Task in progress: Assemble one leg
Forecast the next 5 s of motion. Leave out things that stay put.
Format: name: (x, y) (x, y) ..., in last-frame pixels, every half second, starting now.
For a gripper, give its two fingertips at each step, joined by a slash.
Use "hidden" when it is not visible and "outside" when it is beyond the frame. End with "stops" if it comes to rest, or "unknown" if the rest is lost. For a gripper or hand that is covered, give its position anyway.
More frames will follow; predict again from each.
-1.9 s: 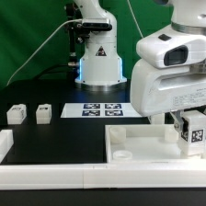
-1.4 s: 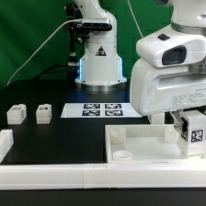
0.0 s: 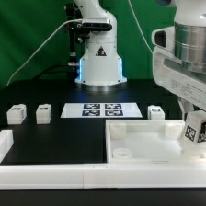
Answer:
white square tabletop: (153, 143) (152, 145) (152, 146) (152, 146) (152, 146) (152, 146) (152, 147) (152, 147) (153, 145) (153, 141) (154, 137)
gripper: (193, 124)/(204, 132) (196, 124)/(204, 133) (192, 120)/outside (186, 121)/outside (174, 126)/outside (174, 131)/outside (185, 130)/(203, 129) (186, 129)/(204, 130) (191, 126)/outside (197, 125)/outside (200, 125)/(204, 134)

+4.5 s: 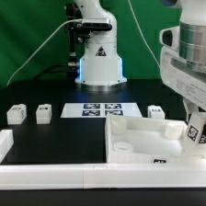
white table leg with tags: (197, 136) (198, 135) (186, 137) (186, 137) (181, 138) (174, 139) (172, 138) (172, 138) (172, 138) (171, 138) (170, 137)
white square tabletop: (153, 141) (154, 137) (146, 145) (146, 145) (142, 146) (135, 146) (134, 147) (134, 147) (134, 147) (133, 147) (132, 146)
gripper: (197, 125)/outside (200, 125)/(204, 134) (199, 121)/outside (192, 122)/outside (181, 126)/outside (173, 130)/outside (163, 126)/(203, 134) (160, 127)/(200, 135) (150, 126)/(190, 133) (155, 126)/(188, 132) (163, 128)/(181, 131)

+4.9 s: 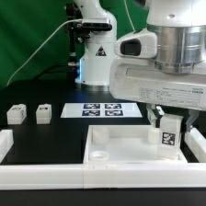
white table leg with tags: (170, 137) (170, 137) (180, 135) (186, 134) (186, 135) (186, 136) (186, 136) (186, 136) (186, 135) (187, 135) (189, 135)
white square tabletop: (132, 146) (131, 146) (144, 141) (149, 141) (149, 143) stops
gripper: (163, 128)/(181, 131) (165, 127)/(182, 132) (180, 124)/(191, 132) (192, 123)/(197, 132) (190, 119)/(200, 137) (181, 120)/(202, 139) (172, 124)/outside (169, 130)/outside (168, 132)/outside (179, 132)/(197, 133) (182, 131)/(200, 134)

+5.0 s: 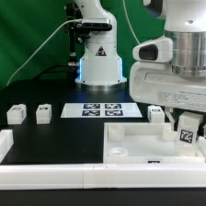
white table leg with tags: (189, 135) (192, 134) (190, 135) (190, 135) (190, 135) (190, 135) (190, 135) (190, 135) (189, 135) (183, 135) (171, 133)
white square tabletop: (149, 144) (152, 140) (150, 144) (150, 144) (150, 144) (150, 144) (150, 144) (150, 144) (150, 144) (147, 140) (140, 137)
gripper: (182, 131)/(200, 134) (191, 129)/(204, 135) (193, 127)/outside (188, 125)/outside (181, 127)/outside (174, 131)/outside (170, 135)/outside (178, 134)/(200, 133) (181, 133)/(199, 133) (175, 132)/(193, 135) (163, 128)/(180, 135)

